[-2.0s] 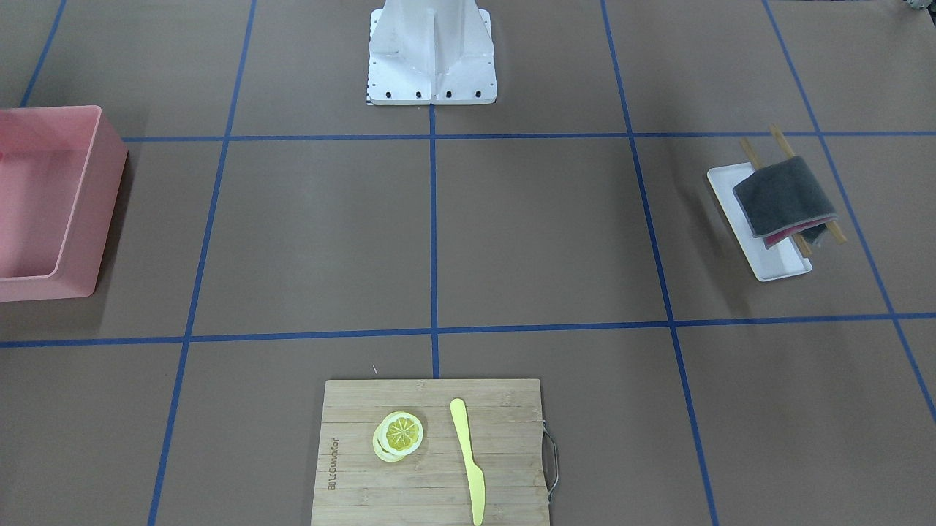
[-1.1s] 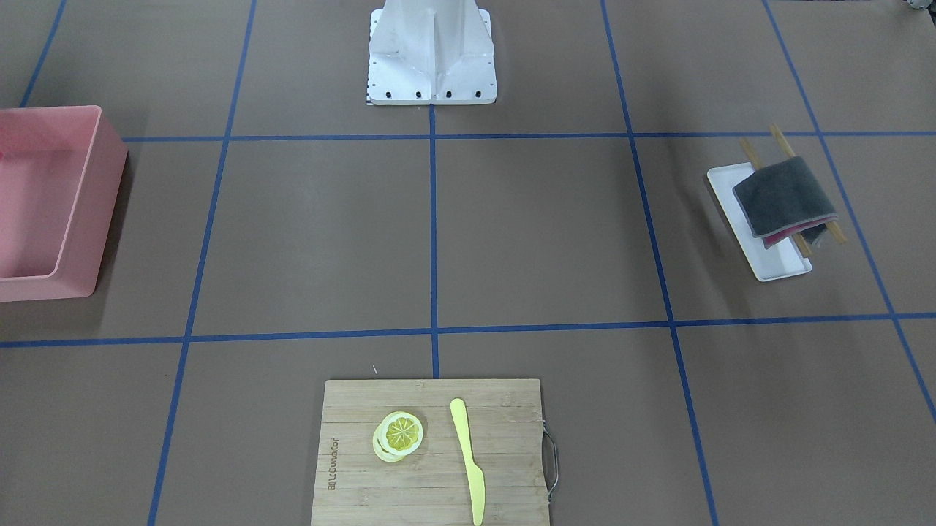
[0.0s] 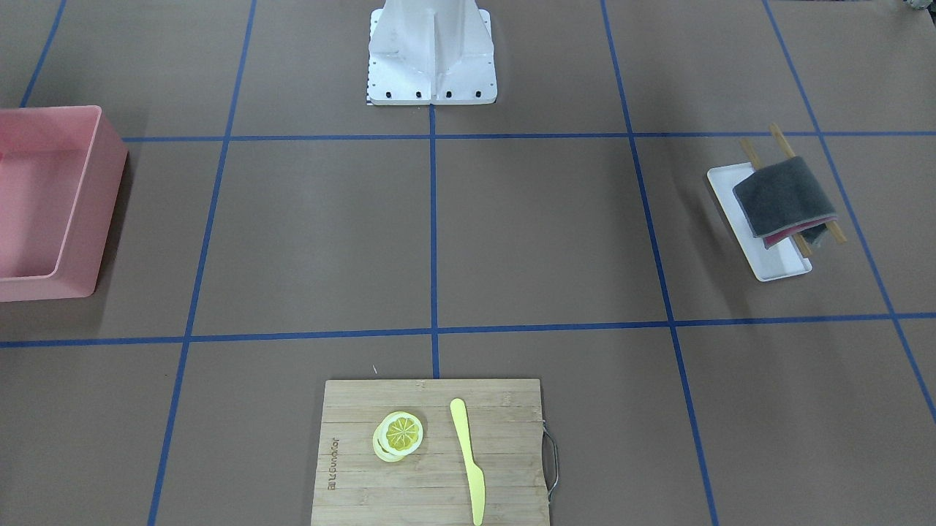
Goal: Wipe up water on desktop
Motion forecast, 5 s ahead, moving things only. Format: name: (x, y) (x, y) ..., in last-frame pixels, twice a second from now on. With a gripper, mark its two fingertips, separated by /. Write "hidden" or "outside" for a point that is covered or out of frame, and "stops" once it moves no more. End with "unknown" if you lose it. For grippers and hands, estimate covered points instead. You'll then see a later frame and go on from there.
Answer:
gray and pink cloth: (785, 200) (785, 200) (785, 200) (785, 200) (785, 200) (785, 200) (782, 196) (711, 204) (636, 205) (558, 199) (480, 194)
robot's left gripper: outside outside/(919, 163) (880, 179)/(838, 188) (846, 186)/(809, 196) (832, 190)/(807, 198) (823, 193)/(810, 196) (806, 186)/(806, 186) (760, 185)/(759, 185) (624, 187)/(624, 187) (531, 178)/(530, 179) (482, 180)/(481, 180)
robot's right gripper: outside outside outside outside outside outside outside (32, 192)/outside (214, 177)/(150, 197) (372, 153)/(312, 177) (437, 123)/(385, 152)

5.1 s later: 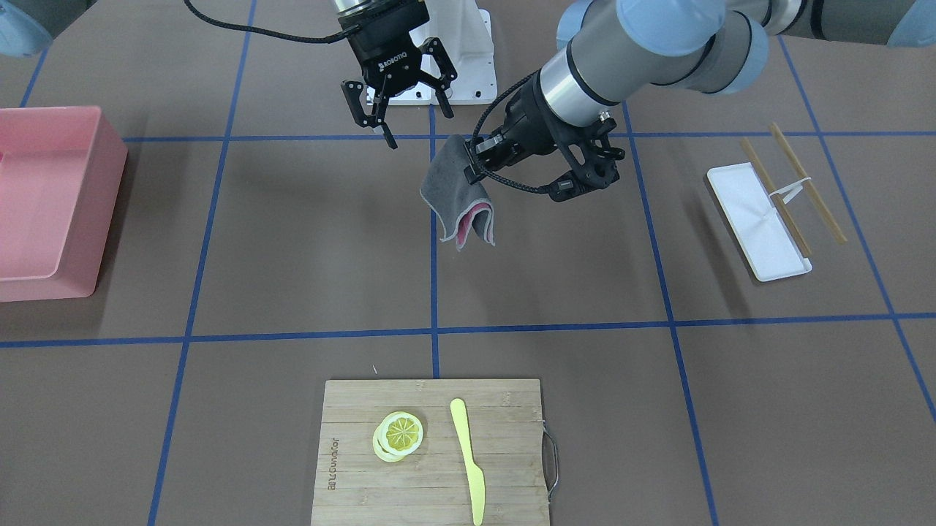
gray and pink cloth: (458, 193) (456, 175) (453, 158) (440, 150) (413, 156) (386, 161) (353, 172) (315, 186) (349, 189) (377, 190) (306, 193)
robot's left gripper: (470, 177)/(470, 177) (447, 157)/(447, 157) (452, 135)/(452, 135) (459, 130)/(458, 131) (466, 136)/(465, 137) (548, 177)/(518, 192) (633, 223)/(601, 249) (649, 236)/(618, 264) (725, 252)/(696, 278) (796, 269)/(770, 295) (854, 279)/(829, 302)
robot's right gripper: (445, 120)/(394, 148) (472, 117)/(421, 144) (474, 120)/(424, 148) (472, 125)/(432, 148) (457, 137)/(455, 139) (395, 152)/(392, 153) (361, 153)/(358, 153) (309, 166)/(306, 166) (288, 177)/(285, 177) (385, 173)/(382, 172) (289, 179)/(287, 178)

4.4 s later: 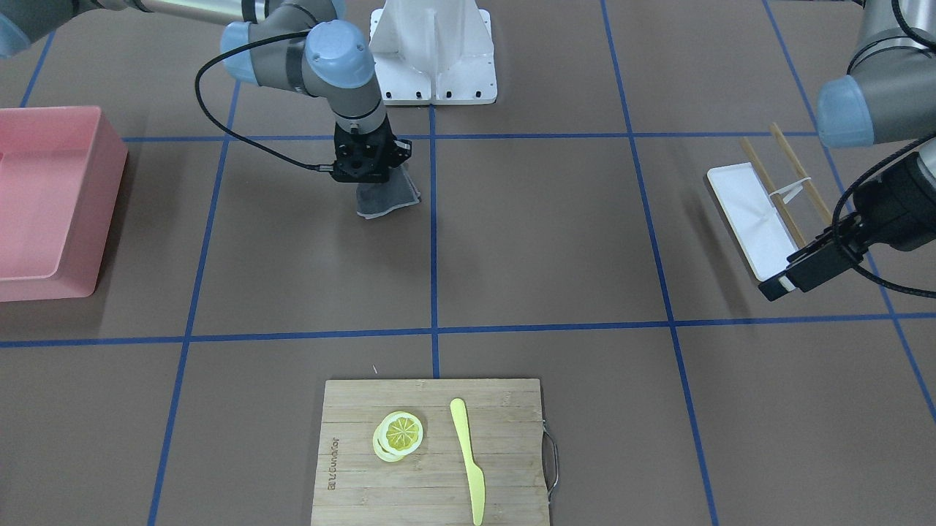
gray and pink cloth: (388, 190) (316, 192) (261, 192) (248, 184) (234, 177) (160, 168) (3, 158) (19, 184) (28, 195) stops
robot's left gripper: (791, 268)/(764, 294) (845, 277)/(819, 301) (901, 288)/(877, 312) outside outside outside outside outside outside outside/(932, 220) outside/(921, 194)
robot's right gripper: (380, 173)/(377, 173) (309, 178)/(306, 178) (261, 173)/(258, 173) (377, 159)/(374, 159) (311, 161)/(309, 161) (160, 156)/(158, 156) outside outside outside outside outside

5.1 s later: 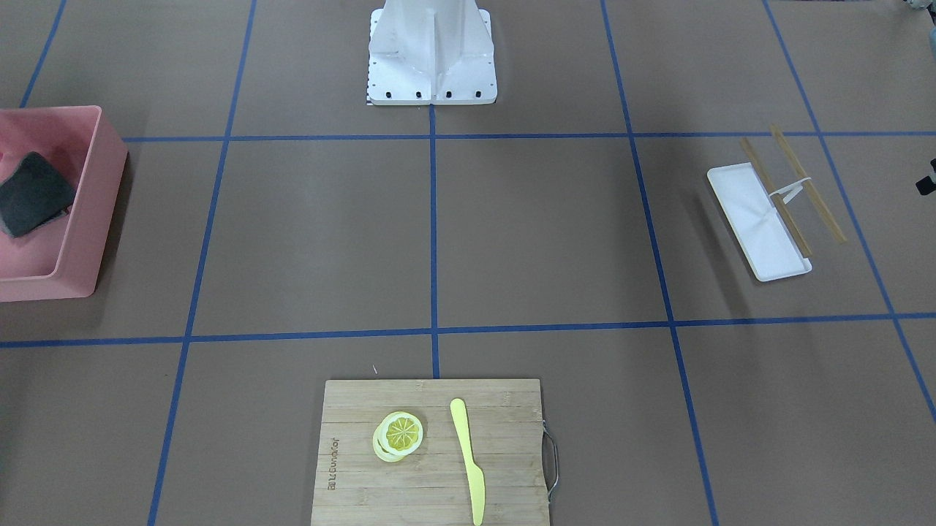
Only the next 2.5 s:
robot's left gripper: outside/(920, 191) outside/(928, 191) outside/(935, 190) stops

